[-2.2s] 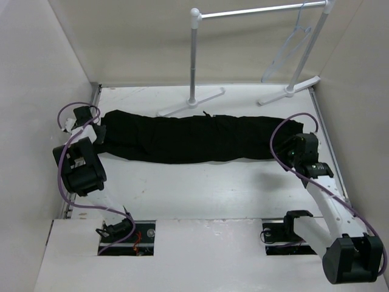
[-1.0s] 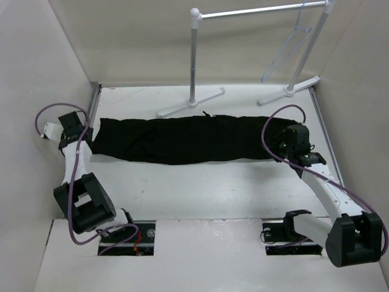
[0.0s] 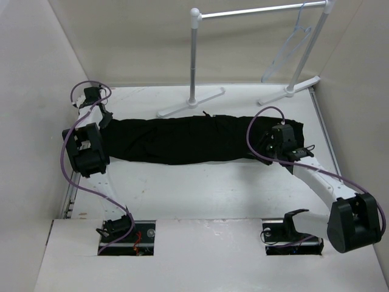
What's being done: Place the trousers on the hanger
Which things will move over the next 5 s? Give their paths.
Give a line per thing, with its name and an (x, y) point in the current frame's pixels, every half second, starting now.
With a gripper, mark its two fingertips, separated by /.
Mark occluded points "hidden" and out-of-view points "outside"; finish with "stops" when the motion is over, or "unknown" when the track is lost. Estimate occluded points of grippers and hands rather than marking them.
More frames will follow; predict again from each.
black trousers: (196, 140) (195, 139) (193, 138) (193, 138) (193, 139) (192, 141) (192, 142) (192, 142) (211, 144) (233, 144) (211, 143)
robot's left gripper: (107, 125)/(108, 123) (99, 123)/(99, 122) (96, 119)/(100, 114) (125, 116)/(130, 108) (140, 150)/(142, 147) (128, 148)/(133, 140) (103, 150)/(105, 141) (96, 157)/(97, 147) (123, 148)/(128, 138) (147, 148)/(156, 138) (116, 149)/(121, 136)
robot's right gripper: (247, 151)/(253, 156) (246, 148)/(255, 155) (250, 141)/(260, 150) (265, 136)/(270, 141) (276, 144)/(279, 149) (287, 136)/(294, 147) (285, 142)/(292, 157) (285, 141)/(286, 145) (306, 136)/(306, 138) (309, 109)/(310, 111) (217, 100)/(219, 101)

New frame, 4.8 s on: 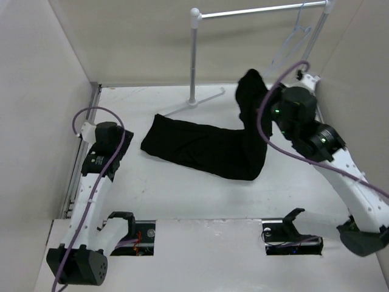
black trousers: (218, 141) (196, 147) (190, 148) (184, 148) (176, 150) (176, 150) (174, 147) (174, 146) (176, 149) stops
robot's left gripper: (123, 145)/(129, 133) (105, 157)/(108, 143) (144, 141)/(152, 130) (149, 135)/(157, 127) (141, 138)/(150, 128) (195, 126)/(205, 120) (203, 132)/(211, 126) (201, 129)/(210, 122) (179, 125)/(186, 118) (177, 133)/(180, 131) (177, 139)/(181, 137)
robot's right gripper: (254, 97)/(256, 98) (147, 126)/(164, 126) (219, 118)/(220, 118) (227, 163)/(228, 163) (222, 158)/(231, 161) (222, 169)/(223, 169) (224, 168)/(226, 168) (218, 155)/(218, 155) (218, 153)/(227, 158) (274, 58)/(276, 59) (273, 57)/(281, 63)

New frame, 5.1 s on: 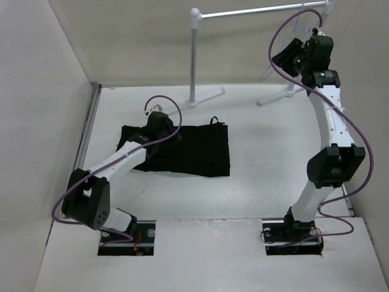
light blue wire hanger: (289, 47) (286, 47) (279, 48) (263, 69) (237, 117) (239, 126) (243, 132) (252, 138) (234, 149) (229, 152) (225, 151)
robot's left gripper: (177, 139)/(181, 137) (175, 140)/(180, 137) (173, 140)/(182, 134) (189, 102)/(200, 96) (234, 104)/(246, 103) (234, 111)/(242, 111) (238, 118)/(244, 117) (234, 127)/(235, 127) (226, 136)/(228, 136) (219, 141)/(221, 141) (217, 141)/(219, 140)
robot's right gripper: (272, 59)/(279, 64) (267, 59)/(269, 60) (264, 53)/(265, 53) (251, 87)/(252, 87) (236, 130)/(236, 130) (236, 135)/(236, 135) (241, 142)/(241, 142) (241, 147)/(250, 146) (234, 145)/(236, 146) (225, 149)/(231, 151) (223, 149)/(223, 149)

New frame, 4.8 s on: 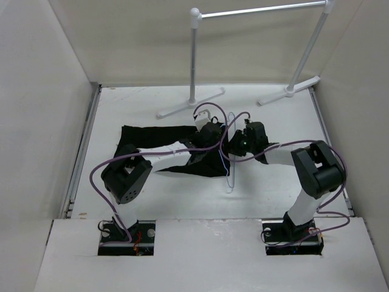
black trousers: (176, 150) (188, 149) (196, 148) (196, 149) (202, 144) (201, 139) (207, 137) (204, 139) (217, 127) (237, 84) (281, 79)
light blue wire hanger: (229, 152) (217, 149) (189, 148) (194, 145) (202, 133) (205, 123) (210, 120) (213, 114) (221, 96) (256, 55) (284, 41)
robot's left gripper: (219, 141)/(220, 141) (207, 141)/(208, 141) (179, 138)/(180, 137) (193, 133)/(195, 132) (202, 121)/(204, 121) (208, 105)/(210, 105) (214, 99)/(216, 99) (212, 94)/(217, 93) (199, 76)/(210, 73) (172, 89)/(182, 84) (169, 116)/(178, 110)
robot's right gripper: (223, 149)/(224, 150) (234, 137)/(234, 137) (244, 143)/(244, 143) (243, 145)/(246, 148) (244, 130)/(247, 133) (209, 128)/(214, 129) (195, 135)/(198, 135) (203, 127)/(204, 127) (215, 107)/(215, 107) (248, 64)/(249, 64) (271, 41)/(272, 42)

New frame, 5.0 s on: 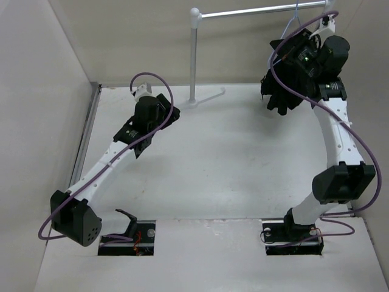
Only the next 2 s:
black trousers: (286, 79) (260, 79) (270, 78) (264, 77) (265, 77)
light blue wire hanger: (287, 40) (278, 42) (283, 47) (279, 47) (277, 47)
robot's left gripper: (169, 116)/(178, 110) (168, 120)/(177, 114) (163, 122)/(178, 112) (155, 127)/(173, 115) (172, 151)/(195, 146)
robot's right gripper: (271, 41)/(272, 42) (267, 52)/(267, 52) (265, 53)/(276, 59) (289, 71)/(300, 82) (269, 144)/(281, 159)

